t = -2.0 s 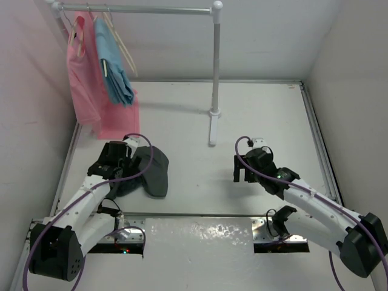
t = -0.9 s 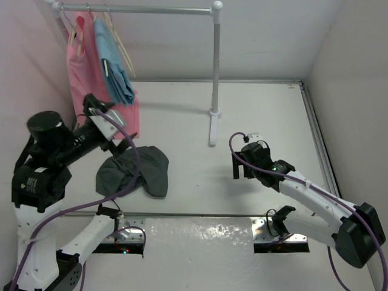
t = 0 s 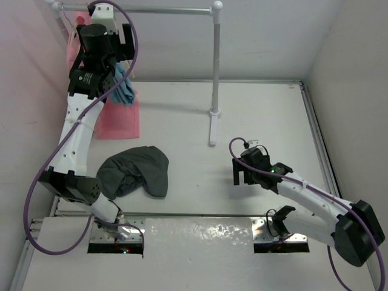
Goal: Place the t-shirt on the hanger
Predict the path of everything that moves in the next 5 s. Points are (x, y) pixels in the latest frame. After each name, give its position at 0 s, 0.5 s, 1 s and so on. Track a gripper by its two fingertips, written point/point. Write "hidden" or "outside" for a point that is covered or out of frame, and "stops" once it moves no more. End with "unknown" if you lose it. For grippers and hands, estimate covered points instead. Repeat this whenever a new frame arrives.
cream hanger: (119, 44) (118, 44) (118, 44) (117, 43) (122, 53) (129, 71) (140, 102) (141, 110) (148, 118) (176, 150) (181, 163)
robot's left gripper: (100, 43)/(128, 42) (100, 45)/(126, 44) (115, 50)/(122, 50) (115, 46)/(117, 46) (121, 58)/(123, 58) (124, 85)/(126, 86) (131, 112)/(132, 113) (133, 121)/(135, 122) (131, 121)/(152, 135) (137, 124)/(149, 147) (163, 131)/(162, 154)
robot's right gripper: (236, 179)/(257, 176) (239, 180)/(260, 178) (241, 180)/(263, 177) (241, 178)/(263, 175) (235, 170)/(257, 165) (199, 129)/(216, 126) (142, 108)/(155, 110) (131, 106)/(136, 109) (143, 126)/(144, 126) (180, 165)/(180, 165) (185, 174)/(185, 174)

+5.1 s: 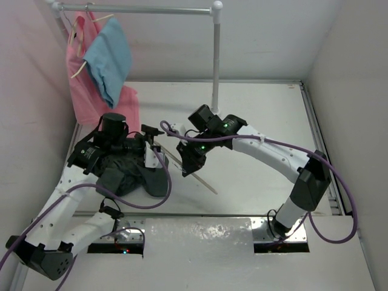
dark grey t-shirt: (134, 171) (134, 171) (134, 171) (134, 171) (134, 171) (134, 171) (134, 171) (134, 171) (147, 170) (176, 170) (198, 169)
cream hanger: (181, 164) (182, 167) (187, 168) (189, 167) (187, 168) (187, 166) (217, 156) (230, 157) (234, 153) (240, 151) (244, 151)
robot's left gripper: (164, 134)/(163, 155) (160, 145)/(159, 154) (165, 150)/(166, 159) (170, 148)/(172, 156) (169, 150)/(171, 158) (169, 142)/(172, 151) (147, 123)/(161, 141) (133, 172)/(135, 186) (154, 159)/(155, 160) (186, 132)/(191, 153) (181, 184)/(180, 198)
robot's right gripper: (183, 174)/(184, 174) (182, 173)/(183, 171) (203, 169)/(211, 145) (202, 178)/(208, 157) (191, 178)/(197, 162) (190, 167)/(190, 166) (223, 160)/(223, 160) (235, 162)/(235, 162) (239, 158)/(239, 158) (247, 151)/(247, 151) (248, 156)/(248, 155)

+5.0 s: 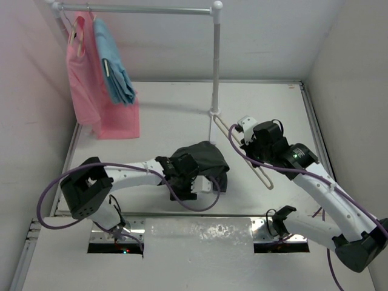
dark grey t-shirt: (198, 169) (198, 164) (197, 160) (189, 167) (181, 175) (182, 172) (183, 170) (184, 169) (183, 168) (179, 163) (178, 166)
cream hanger: (244, 152) (244, 154) (243, 156) (241, 157) (239, 158) (239, 159) (240, 162) (241, 163) (234, 168) (215, 179) (219, 184)
robot's left gripper: (181, 184)/(180, 198) (188, 187)/(188, 188) (191, 128)/(191, 129) (179, 114)/(179, 116) (167, 135)/(168, 136) (174, 94)/(181, 105) (177, 133)/(178, 135) (177, 153)/(180, 160) (175, 152)/(176, 152) (177, 127)/(178, 128) (158, 167)/(159, 168)
robot's right gripper: (248, 156)/(248, 155) (249, 159)/(249, 159) (247, 160)/(247, 160) (245, 159)/(245, 159) (242, 160)/(243, 160) (244, 161)/(244, 161) (245, 165)/(245, 164) (244, 166)/(245, 166) (241, 169)/(241, 169) (219, 180)/(219, 180) (225, 183)/(225, 183)

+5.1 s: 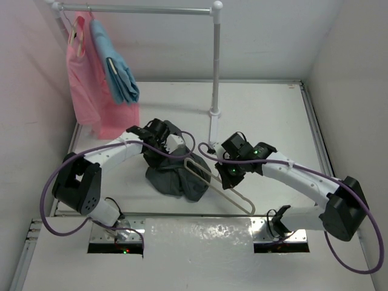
dark grey t-shirt: (178, 167) (178, 169) (178, 170) (178, 170) (179, 169) (179, 168) (179, 164) (180, 159) (182, 154) (181, 156) (179, 160)
cream hanger: (220, 186) (225, 192) (228, 194) (225, 189) (216, 166) (213, 160) (205, 151) (197, 139) (196, 138) (195, 142) (192, 150)
robot's left gripper: (157, 167)/(157, 167) (165, 152)/(168, 159) (162, 161)/(164, 168) (165, 147)/(166, 148) (177, 132)/(178, 132) (180, 129)/(180, 130) (185, 126)/(186, 126) (190, 127)/(191, 128) (179, 112)/(187, 134) (169, 96)/(173, 125) (175, 129)/(172, 147)
robot's right gripper: (224, 187)/(224, 187) (233, 196)/(233, 196) (233, 196)/(233, 196) (230, 190)/(230, 190) (222, 166)/(222, 166) (218, 163)/(218, 163) (202, 153)/(202, 153) (196, 133)/(196, 133) (198, 129)/(198, 128) (192, 143)/(192, 143) (191, 149)/(191, 149)

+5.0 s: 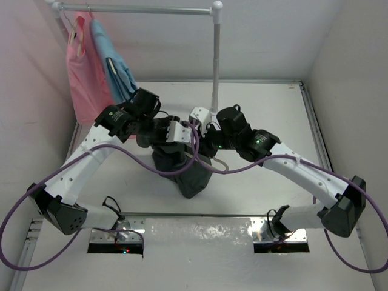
dark grey t-shirt: (179, 160) (178, 160) (178, 163) (177, 163) (175, 162) (170, 157) (168, 153) (171, 153) (180, 157) stops
cream hanger: (192, 151) (193, 152) (190, 153) (191, 152) (186, 144) (173, 127) (171, 122) (172, 122) (177, 127) (180, 131) (180, 129)
robot's left gripper: (174, 133)/(173, 142) (174, 134)/(174, 145) (166, 131)/(167, 152) (167, 132)/(167, 148) (165, 145)/(165, 147) (159, 136)/(160, 137) (160, 132)/(161, 133) (161, 131)/(161, 132) (159, 136)/(160, 137) (164, 145)/(164, 146) (165, 141)/(166, 142)
robot's right gripper: (191, 149)/(192, 149) (191, 149)/(191, 149) (189, 148)/(189, 148) (189, 151)/(189, 151) (190, 147)/(200, 133) (208, 123)/(216, 119) (171, 180)/(180, 166) (201, 163)/(201, 163) (223, 160)/(223, 160) (208, 169)/(218, 162) (204, 151)/(212, 150)

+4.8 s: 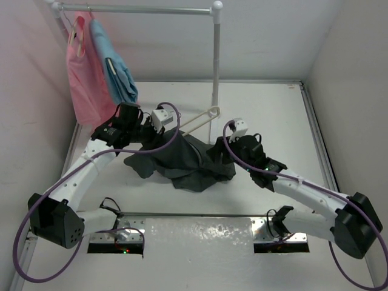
dark grey t-shirt: (181, 159) (181, 159) (181, 159) (183, 160) (186, 159) (188, 158) (190, 157) (193, 155) (196, 155) (196, 159) (196, 160)
cream hanger: (180, 129) (180, 128) (180, 128) (181, 132) (181, 139) (182, 141) (186, 135) (185, 138) (188, 137) (187, 144) (187, 146)
robot's left gripper: (165, 143)/(166, 144) (165, 141)/(166, 142) (165, 141)/(166, 142) (166, 141)/(166, 142) (161, 151)/(162, 152) (158, 147)/(158, 148) (161, 140)/(161, 141) (161, 143)/(161, 145) (163, 142)/(163, 144) (169, 149)/(169, 150) (168, 150)/(168, 151)
robot's right gripper: (207, 151)/(218, 148) (200, 152)/(207, 150) (208, 153)/(212, 152) (208, 153)/(208, 153) (238, 135)/(238, 135) (233, 129)/(234, 129) (238, 141)/(238, 141) (239, 129)/(239, 129) (227, 130)/(227, 130) (213, 124)/(217, 118) (198, 150)/(199, 145)

